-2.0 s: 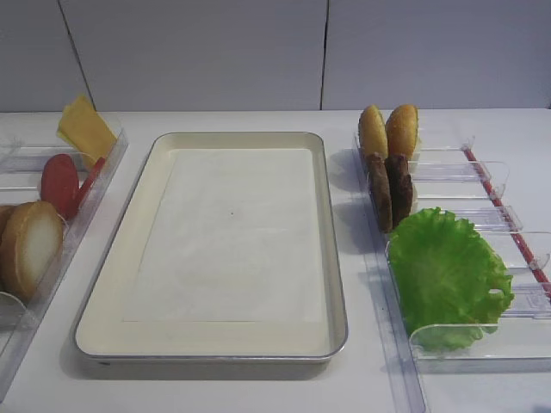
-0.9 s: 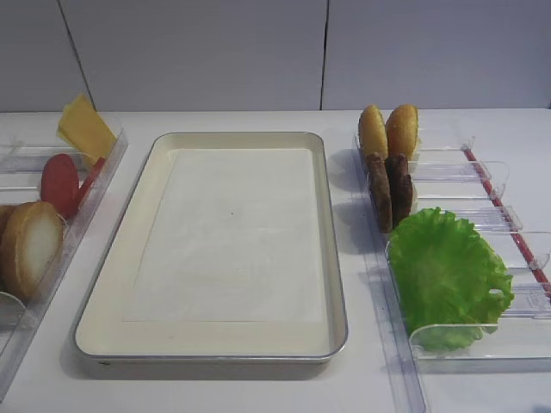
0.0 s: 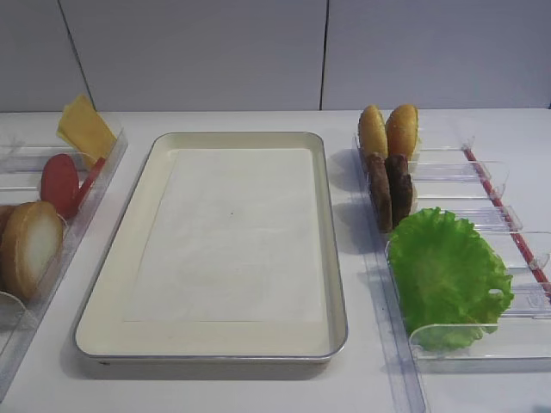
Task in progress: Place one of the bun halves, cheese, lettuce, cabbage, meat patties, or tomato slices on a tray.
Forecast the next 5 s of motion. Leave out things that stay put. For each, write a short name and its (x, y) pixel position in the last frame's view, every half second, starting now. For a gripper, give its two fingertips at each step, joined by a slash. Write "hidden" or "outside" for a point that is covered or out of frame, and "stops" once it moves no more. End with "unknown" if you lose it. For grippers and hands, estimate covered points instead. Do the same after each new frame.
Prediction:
robot's left gripper: outside outside outside outside outside outside outside outside outside outside/(34, 208) outside/(38, 215)

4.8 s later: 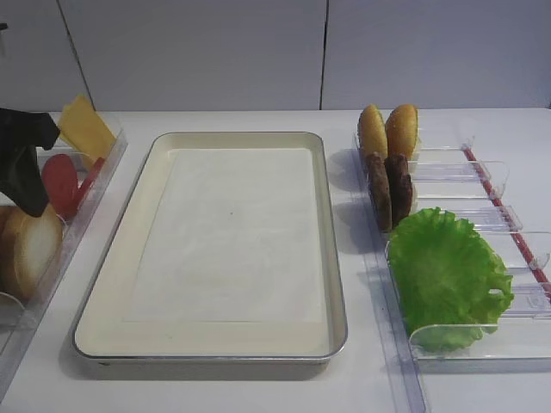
toasted bun half with pale cut face: (32, 250) (32, 250) (32, 250) (33, 250) (34, 249) (36, 246) (44, 210) (70, 187) (143, 199) (202, 228) (228, 248)
robot's left gripper: outside/(33, 211) (1, 228)/(44, 224) (7, 234)/(49, 231) (16, 242)/(48, 239) (9, 240)/(23, 240) (9, 237)/(23, 237) (14, 202)/(27, 202) (51, 163)/(63, 160) (122, 180)/(132, 175) (189, 217)/(197, 210) (211, 252)/(219, 246)

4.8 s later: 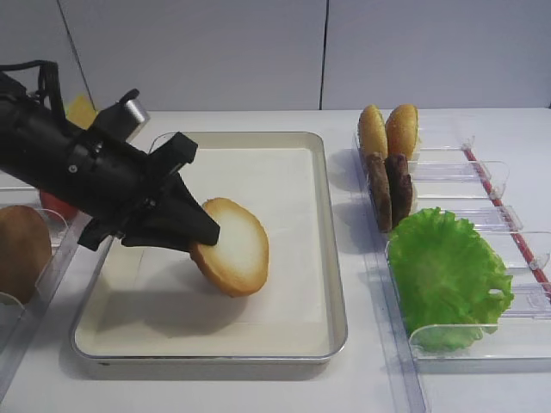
toasted bun half with pale cut face: (229, 247) (228, 249) (228, 248) (228, 249) (231, 257) (228, 265) stops
robot's left gripper: (210, 247)/(218, 241) (210, 249)/(218, 244) (210, 248)/(218, 243) (210, 253)/(218, 247) (207, 266)/(217, 259) (174, 267)/(203, 253) (128, 227)/(162, 220) (83, 195)/(121, 195) (4, 216)/(45, 218) outside outside

